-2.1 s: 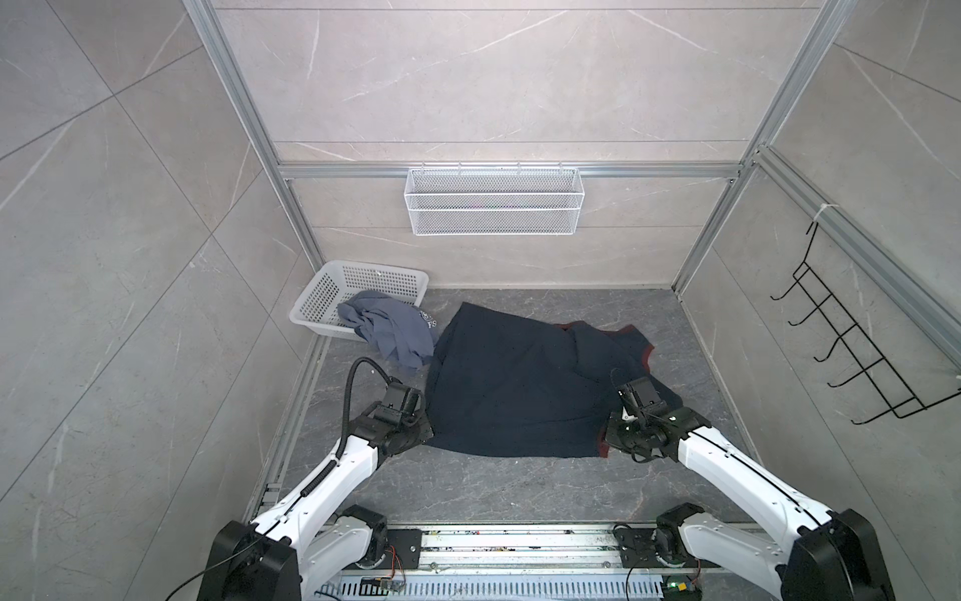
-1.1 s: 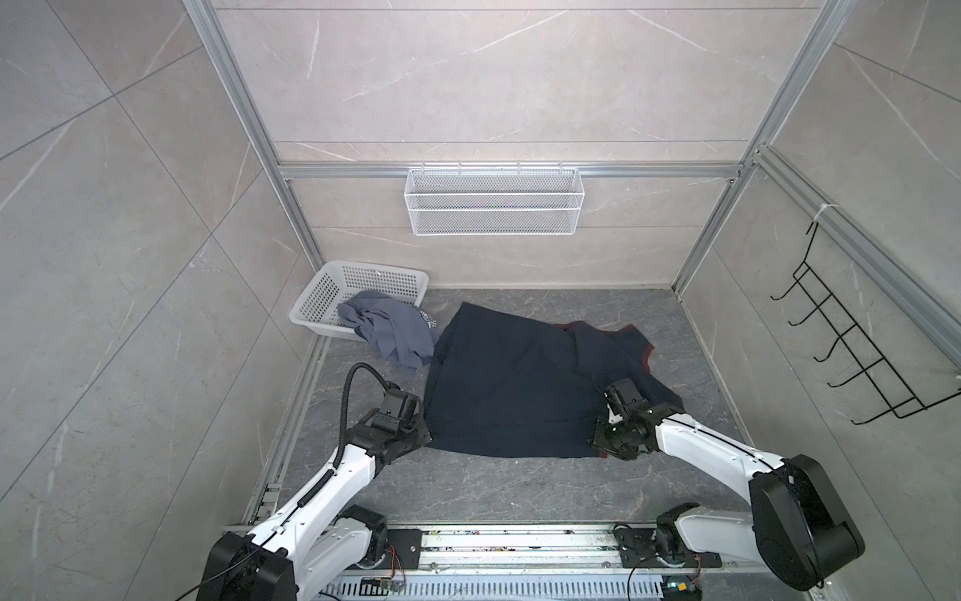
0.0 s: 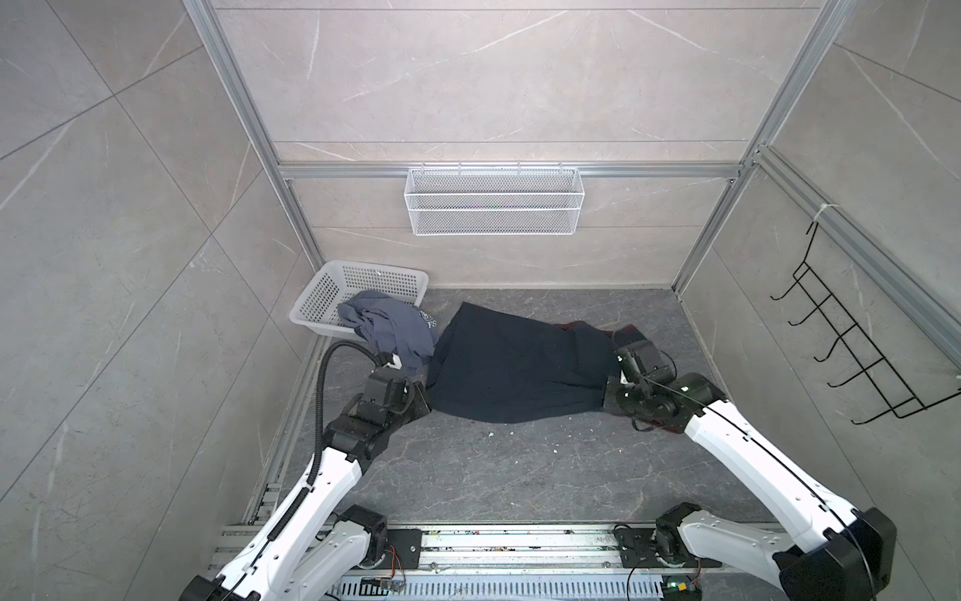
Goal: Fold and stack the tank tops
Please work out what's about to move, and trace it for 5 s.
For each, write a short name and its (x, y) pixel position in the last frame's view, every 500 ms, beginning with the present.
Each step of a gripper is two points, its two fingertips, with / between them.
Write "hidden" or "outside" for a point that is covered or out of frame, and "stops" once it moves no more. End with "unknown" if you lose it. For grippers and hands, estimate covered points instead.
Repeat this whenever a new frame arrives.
navy tank top with red trim: (532, 367) (538, 344) (533, 365) (533, 294) (524, 321) (518, 366) (519, 381) (520, 392) stops
robot's left gripper: (423, 396)/(423, 396) (391, 306)/(391, 306) (402, 250)/(402, 250) (406, 208)/(406, 208) (432, 348)/(432, 348) (414, 451)/(414, 451) (396, 444)/(413, 423) (462, 420)/(485, 410) stops
robot's right gripper: (608, 399)/(609, 399) (650, 318)/(650, 318) (646, 271)/(646, 271) (655, 212)/(656, 212) (604, 337)/(605, 337) (594, 435)/(595, 436) (612, 405)/(635, 414) (627, 397)/(643, 411) (604, 390)/(619, 400) (587, 374)/(602, 382) (593, 377)/(613, 393)

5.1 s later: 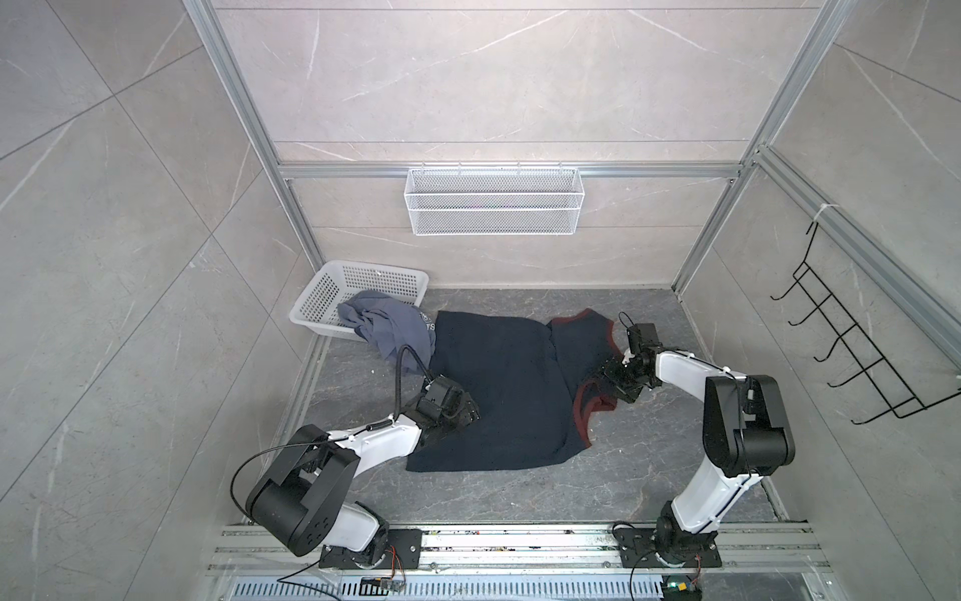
navy tank top with red trim: (514, 389) (511, 394) (509, 397) (510, 397) (513, 396) (518, 396) (517, 398) (517, 400) (519, 401) (526, 401) (530, 401)
robot's left gripper: (454, 424)/(475, 411) (436, 426)/(456, 411) (436, 430)/(458, 416) (435, 430)/(457, 416) (432, 432)/(455, 417) (440, 438)/(464, 425) (446, 414)/(474, 404) (457, 353)/(481, 345) (457, 352)/(480, 344) (450, 360)/(473, 350) (459, 327)/(483, 319)
robot's right gripper: (594, 377)/(614, 394) (642, 380)/(661, 400) (627, 401)/(643, 417) (630, 414)/(640, 422) (659, 411)/(659, 411) (665, 426)/(669, 430) (644, 378)/(667, 395) (594, 341)/(614, 355) (584, 326)/(602, 338) (622, 329)/(637, 344) (617, 336)/(636, 351)

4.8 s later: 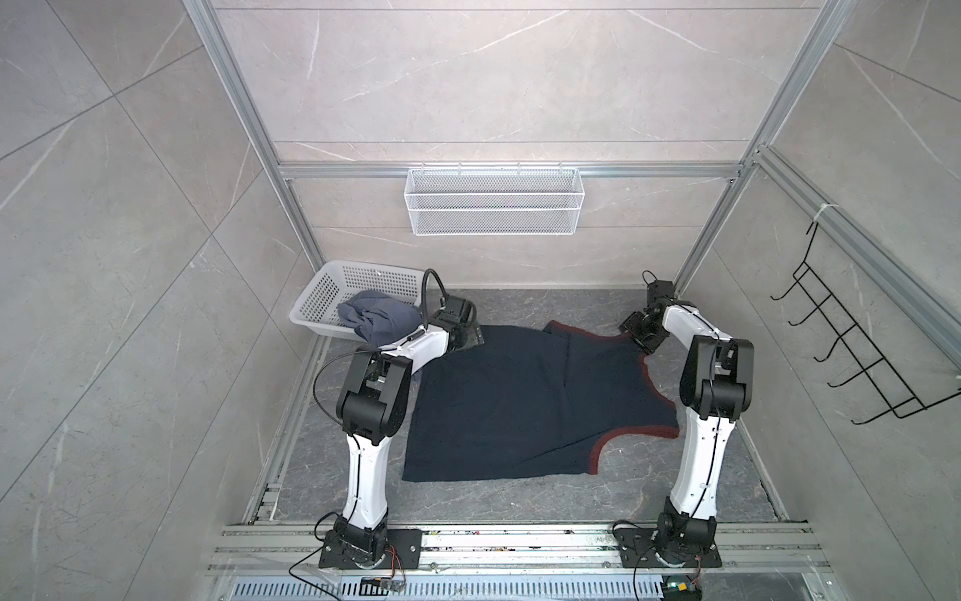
robot's left gripper: (453, 346)/(477, 337) (459, 341)/(483, 334) (455, 342)/(478, 334) (453, 334)/(477, 326) (455, 329)/(478, 322) (450, 330)/(474, 323) (448, 329)/(472, 322) (455, 319)/(479, 313) (456, 325)/(480, 320) (456, 337)/(480, 331) (454, 339)/(478, 333)
robot's right gripper: (622, 332)/(639, 347) (605, 343)/(624, 358) (616, 355)/(632, 371) (629, 354)/(646, 371) (607, 322)/(624, 336) (620, 325)/(635, 339) (634, 323)/(649, 337) (591, 314)/(608, 325) (557, 316)/(571, 324) (547, 317)/(561, 324) (564, 313)/(577, 321)

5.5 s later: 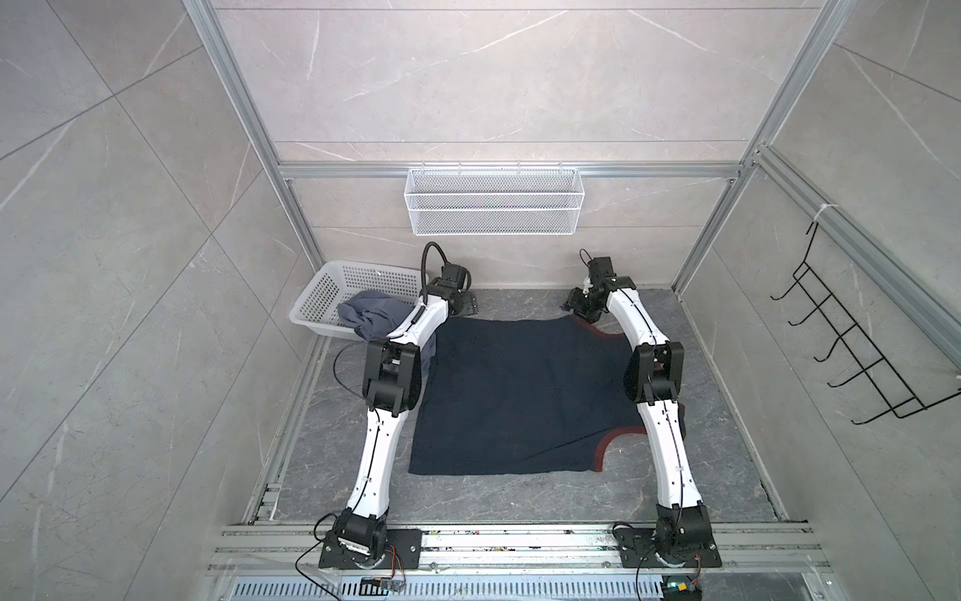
robot's left gripper: (450, 312)/(473, 307) (438, 321)/(461, 317) (441, 321)/(454, 318) (446, 320)/(450, 320) (444, 315)/(445, 315) (438, 316)/(440, 315) (442, 328)/(444, 328) (436, 362)/(440, 361) (423, 380)/(437, 374) (444, 358)/(462, 352) (447, 370)/(465, 364)
robot's right gripper: (562, 308)/(577, 316) (565, 307)/(580, 315) (565, 310)/(577, 317) (568, 314)/(569, 315) (572, 312)/(572, 313) (579, 319)/(580, 320) (591, 343)/(592, 343) (593, 377)/(594, 377) (593, 383)/(607, 393) (625, 346)/(641, 359) (636, 333)/(647, 341)

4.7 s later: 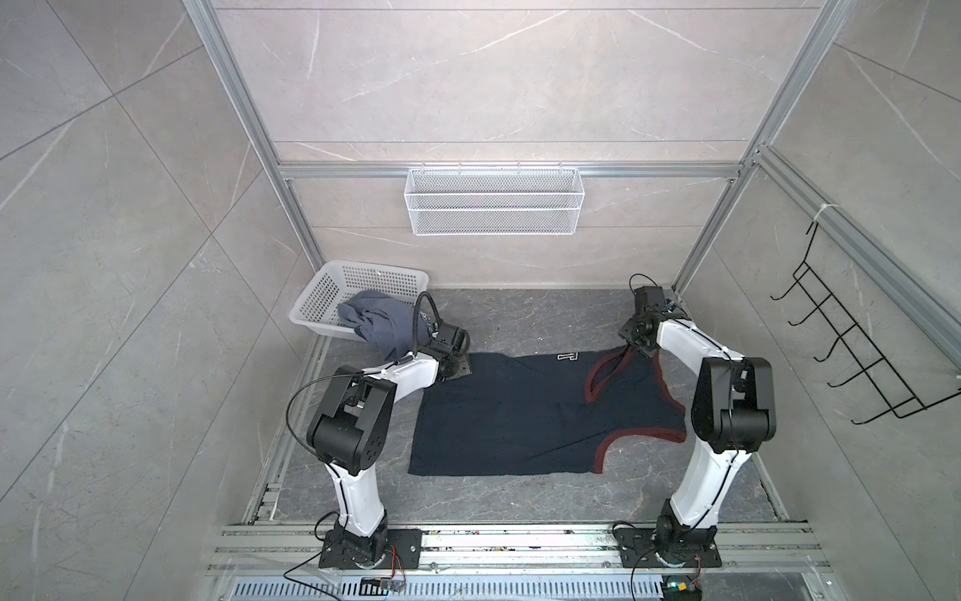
robot's left gripper: (447, 370)/(465, 365) (446, 370)/(465, 364) (439, 373)/(457, 366) (438, 374)/(456, 366) (431, 384)/(451, 376) (436, 373)/(456, 367) (450, 374)/(471, 368) (451, 375)/(472, 370) (455, 375)/(476, 370) stops
robot's right gripper: (629, 335)/(643, 346) (638, 338)/(646, 344) (663, 361)/(664, 362) (665, 375)/(667, 379) (665, 362)/(677, 383) (666, 355)/(681, 381) (675, 360)/(694, 392) (662, 350)/(675, 382) (645, 346)/(659, 375) (610, 349)/(626, 372) (625, 341)/(639, 363)

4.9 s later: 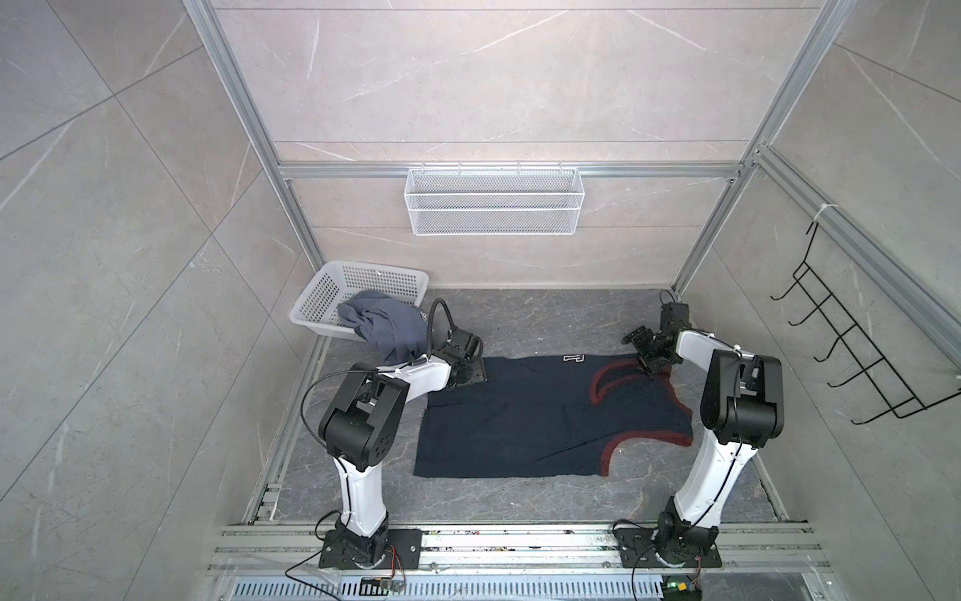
navy tank top with red trim: (547, 413) (551, 403) (548, 409) (549, 409) (550, 409) (550, 410) (550, 410) (550, 409) (553, 398) (556, 388) (556, 388)
robot's left gripper: (461, 380)/(481, 374) (466, 372)/(486, 365) (462, 376)/(482, 369) (462, 377)/(481, 370) (459, 379)/(479, 372) (457, 382)/(478, 376) (455, 376)/(478, 371) (468, 382)/(490, 378) (474, 368)/(495, 363) (475, 365)/(497, 358) (443, 385)/(470, 377)
robot's right gripper: (623, 344)/(637, 367) (627, 333)/(640, 355) (639, 356)/(644, 363) (643, 359)/(643, 359) (654, 355)/(654, 356) (648, 355)/(660, 371) (636, 344)/(657, 365) (584, 376)/(609, 386) (598, 358)/(619, 368) (599, 344)/(621, 355) (613, 375)/(638, 390)

